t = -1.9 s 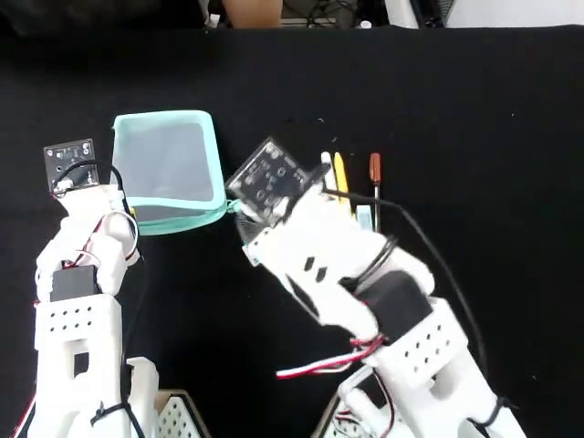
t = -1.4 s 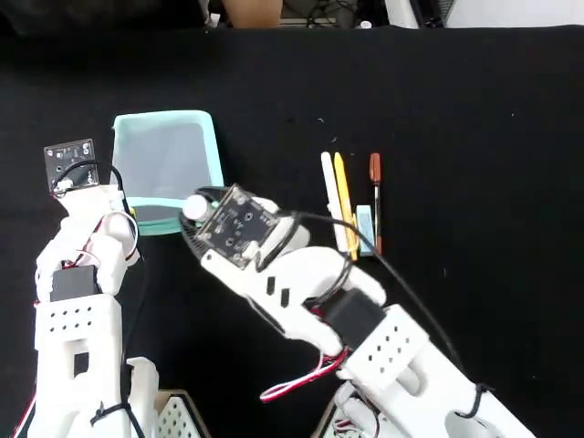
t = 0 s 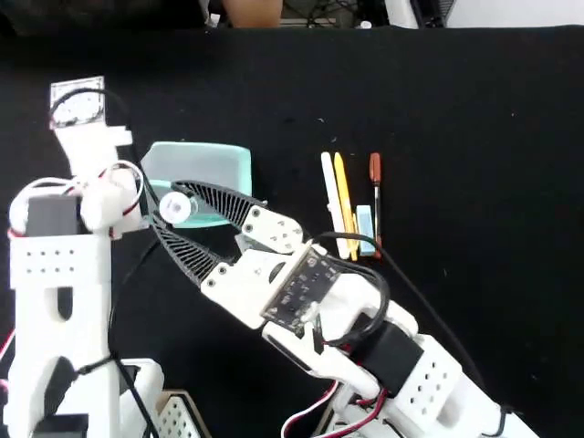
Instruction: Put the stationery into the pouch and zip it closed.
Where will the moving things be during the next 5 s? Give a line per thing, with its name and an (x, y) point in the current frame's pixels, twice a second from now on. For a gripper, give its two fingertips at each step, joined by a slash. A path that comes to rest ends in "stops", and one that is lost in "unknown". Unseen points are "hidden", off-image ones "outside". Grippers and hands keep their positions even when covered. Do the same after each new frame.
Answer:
green and white glue stick: (182, 206) (180, 207) (181, 193) (173, 175) (164, 181) stops
white pen: (335, 204) (335, 204) (335, 204) (335, 204) (335, 204) (335, 204) (335, 204) (335, 205) (336, 223) (339, 253) (341, 282)
left gripper: (139, 197)/(143, 191) (135, 192)/(139, 184) (133, 179)/(137, 170) (135, 168)/(139, 159) stops
right gripper: (152, 216)/(172, 185) (151, 215)/(171, 185) (153, 197)/(173, 170) (154, 170)/(180, 138) (195, 156)/(260, 128) (322, 121)/(467, 157) (327, 175)/(386, 170) (323, 183)/(349, 177) (323, 196)/(336, 192) (321, 224)/(334, 218) (320, 251)/(332, 245)

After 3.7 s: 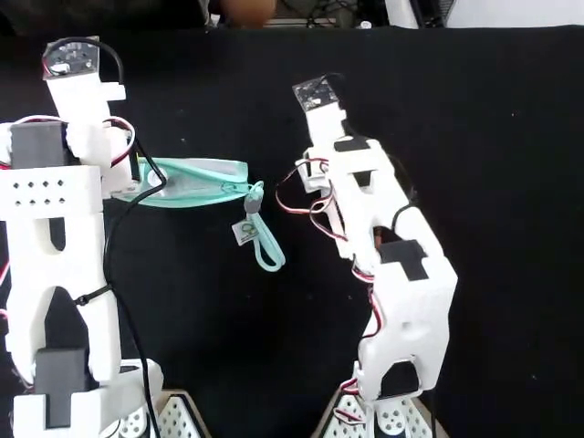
white pen: (335, 205) (337, 235) (339, 265) (342, 286) (344, 273) (322, 248) (266, 205) (209, 163) (186, 154) (186, 167) (186, 181)
right gripper: (324, 180)/(337, 176) (322, 207)/(335, 203) (321, 235)/(333, 229) (319, 252)/(332, 245) (319, 228)/(333, 222) (297, 202)/(312, 194) (240, 170)/(256, 159) (184, 138)/(200, 124) (203, 127)/(243, 115) (271, 130)/(351, 125) (339, 133)/(459, 135)

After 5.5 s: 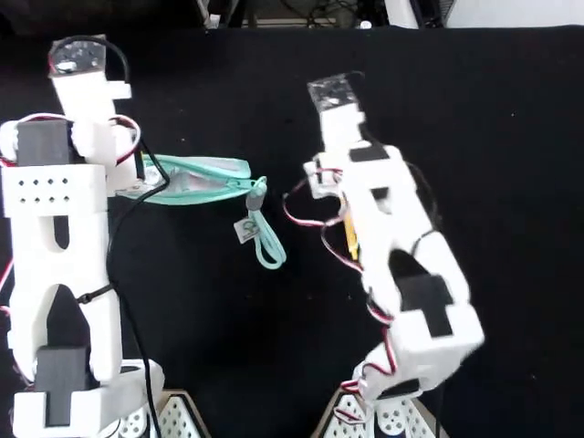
yellow pen: (346, 205) (346, 205) (343, 208) (353, 237) (358, 298) (358, 305) (334, 267) (275, 184) (220, 156) (211, 151) (206, 157)
right gripper: (329, 184)/(382, 173) (335, 177)/(360, 172) (330, 179)/(344, 175) (335, 205)/(346, 200) (336, 269)/(347, 264) (333, 269)/(344, 263) (312, 236)/(325, 226) (265, 175)/(282, 157) (207, 149)/(224, 132) (195, 143)/(213, 126) (194, 154)/(215, 131)

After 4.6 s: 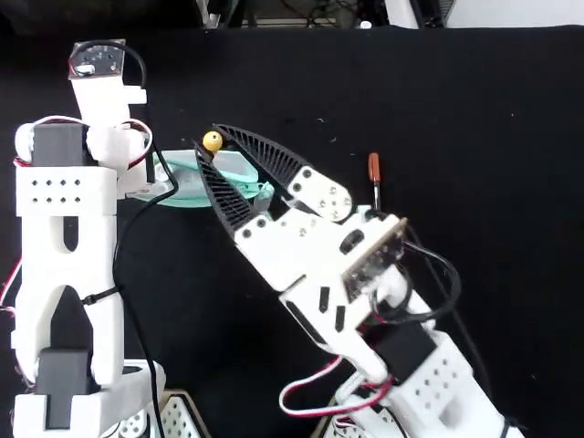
yellow pen: (212, 151) (205, 158) (199, 166) (194, 172) stops
blue eraser: (367, 230) (367, 230) (367, 230) (367, 230) hidden (367, 230) (366, 230) (361, 230) (354, 253) (347, 289) (343, 291)
right gripper: (195, 142)/(214, 126) (194, 157)/(215, 133) (192, 171)/(217, 140) (213, 185)/(246, 151) (324, 197)/(383, 178) (354, 219)/(394, 211) (354, 226)/(379, 219) (347, 223)/(365, 216) (339, 244)/(357, 235) (331, 279)/(348, 270) (327, 282)/(344, 272)

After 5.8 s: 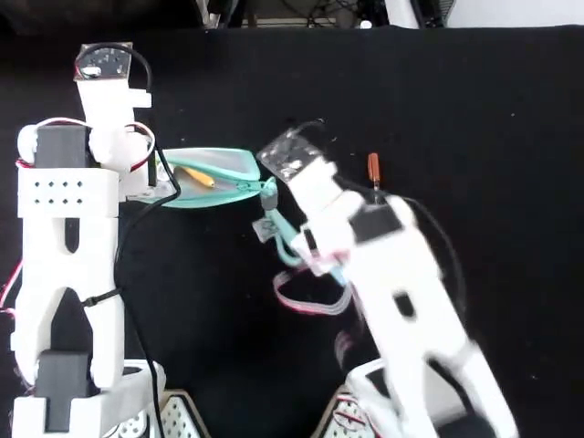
yellow pen: (196, 175) (196, 175) (196, 175) (198, 187) hidden hidden (202, 187) stops
blue eraser: (332, 264) (246, 196) (193, 173) (189, 185) (189, 182) (182, 179) (176, 176) stops
right gripper: (309, 242)/(327, 231) (225, 187)/(243, 170) (172, 172)/(191, 152) (170, 184)/(188, 162) (171, 185)/(191, 161) (179, 189)/(218, 156) (244, 141)/(291, 111) (324, 155)/(361, 143) (367, 163)/(391, 162) (368, 157)/(381, 157) (369, 152)/(383, 152)

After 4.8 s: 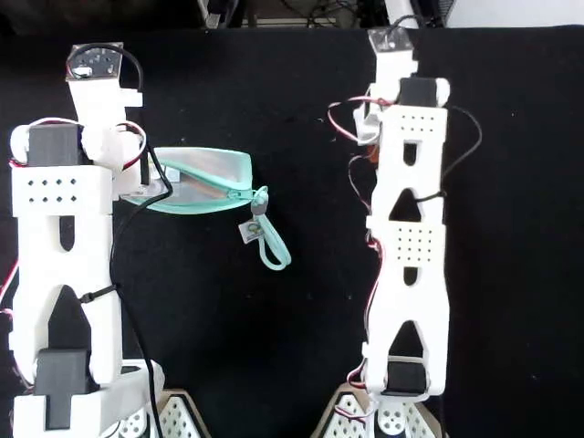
red-capped marker: (379, 188) (378, 221) (374, 276) (371, 319) (370, 305) (346, 251) (277, 184) (215, 178) (195, 189) (194, 192) (204, 190)
right gripper: (369, 146)/(382, 147) (363, 168)/(378, 167) (354, 222)/(369, 219) (347, 276)/(361, 271) (346, 263)/(360, 258) (322, 221)/(339, 212) (257, 180)/(278, 161) (198, 180)/(218, 158) (177, 192)/(193, 172) (175, 200)/(206, 156) (211, 226)/(245, 177)

